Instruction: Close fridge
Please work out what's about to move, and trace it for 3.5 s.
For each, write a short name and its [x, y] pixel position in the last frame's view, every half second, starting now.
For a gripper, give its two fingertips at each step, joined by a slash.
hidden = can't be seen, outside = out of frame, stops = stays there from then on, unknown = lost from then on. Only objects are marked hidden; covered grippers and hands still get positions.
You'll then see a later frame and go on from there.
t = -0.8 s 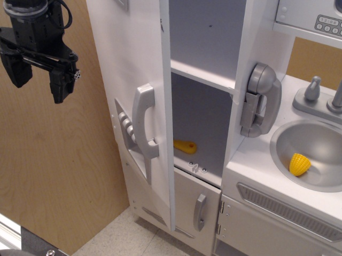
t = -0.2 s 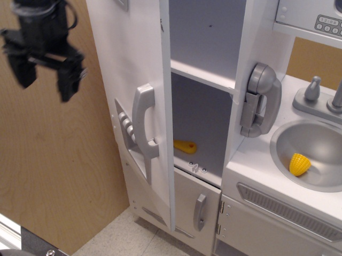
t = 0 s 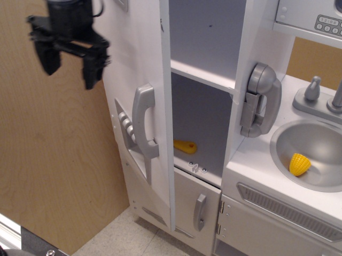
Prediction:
white fridge door with ice dispenser: [138, 94] [148, 92] [162, 88] [170, 84] [172, 83] stops
black robot gripper: [50, 75]/[89, 89] [68, 66]/[107, 77] [89, 57]/[128, 66] [96, 51]/[135, 58] [101, 46]/[140, 51] [95, 53]/[134, 59] [89, 59]/[127, 67] [83, 66]/[121, 75]

